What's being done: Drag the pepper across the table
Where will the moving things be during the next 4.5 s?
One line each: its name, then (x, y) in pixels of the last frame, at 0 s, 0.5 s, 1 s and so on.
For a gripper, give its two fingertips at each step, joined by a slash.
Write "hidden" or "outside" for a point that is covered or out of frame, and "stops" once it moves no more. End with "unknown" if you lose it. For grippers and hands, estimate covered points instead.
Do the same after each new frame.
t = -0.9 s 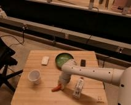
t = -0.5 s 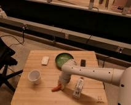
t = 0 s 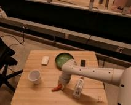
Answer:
red pepper: (57, 88) (57, 88) (57, 88) (57, 88) (57, 88) (57, 88) (57, 88) (60, 87) (62, 86) (63, 85)
robot's right gripper: (62, 88)/(61, 87) (62, 88)/(61, 87) (62, 88)/(61, 87) (62, 88)/(61, 87) (62, 88)/(61, 87) (62, 87)/(61, 87) (62, 87)/(62, 86) (64, 86)/(64, 85) (66, 85)/(66, 84) (68, 83)/(67, 82)

